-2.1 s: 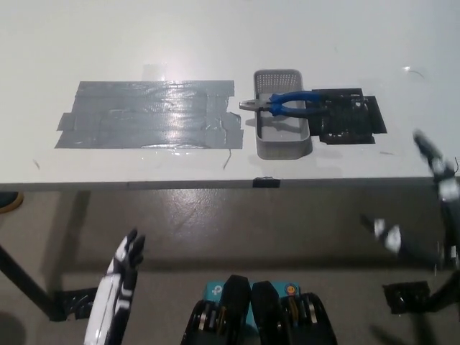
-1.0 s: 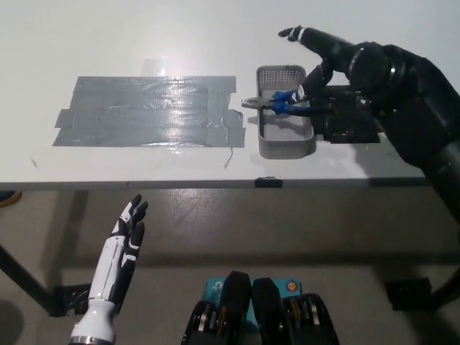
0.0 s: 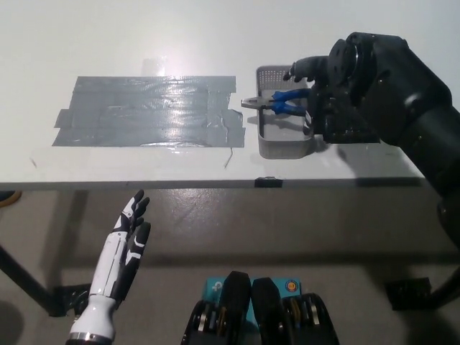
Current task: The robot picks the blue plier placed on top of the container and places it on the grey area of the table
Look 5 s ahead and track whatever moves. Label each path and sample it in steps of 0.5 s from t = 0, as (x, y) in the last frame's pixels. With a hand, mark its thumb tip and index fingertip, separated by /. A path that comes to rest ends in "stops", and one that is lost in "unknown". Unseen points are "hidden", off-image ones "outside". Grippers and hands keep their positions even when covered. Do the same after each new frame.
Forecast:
left robot hand: (147, 224)/(142, 191) (151, 223)/(145, 189) (159, 223)/(153, 189) (166, 224)/(160, 189) (169, 225)/(163, 189) (171, 226)/(165, 189) (170, 226)/(165, 189) (171, 226)/(165, 189) (172, 225)/(166, 188) (173, 223)/(167, 185) (174, 221)/(169, 181)
right robot hand: (307, 133)/(285, 78) (310, 138)/(288, 85) (309, 138)/(286, 85) (308, 137)/(285, 81) (304, 124)/(281, 69) (296, 106)/(274, 56) (291, 116)/(271, 60) (290, 131)/(272, 77) (294, 138)/(275, 85) (293, 138)/(278, 87) (289, 135)/(279, 89)

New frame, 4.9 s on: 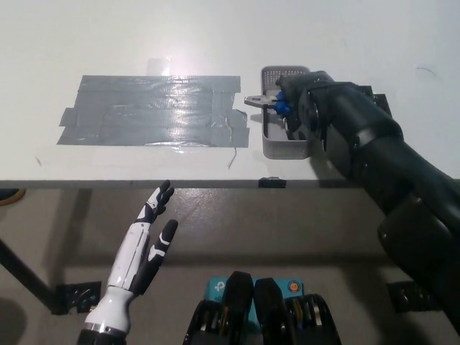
blue-handled pliers: (290, 103) (287, 101) (290, 88) (269, 65) (211, 60) (169, 98) (198, 133) (208, 152) stops
left robot hand: (174, 221)/(168, 181) (176, 221)/(171, 178) (178, 223)/(172, 180) (184, 226)/(178, 183) (195, 232)/(188, 187) (206, 238)/(199, 190) (211, 241)/(204, 191) (214, 239)/(208, 189) (217, 221)/(210, 173) (211, 204)/(203, 162) (190, 191)/(183, 157)
right robot hand: (290, 137)/(280, 88) (285, 129)/(278, 90) (284, 111)/(277, 77) (265, 87)/(254, 53) (208, 80)/(198, 47) (160, 118)/(155, 80) (180, 142)/(173, 91) (180, 149)/(180, 80) outside outside (344, 145)/(389, 50)

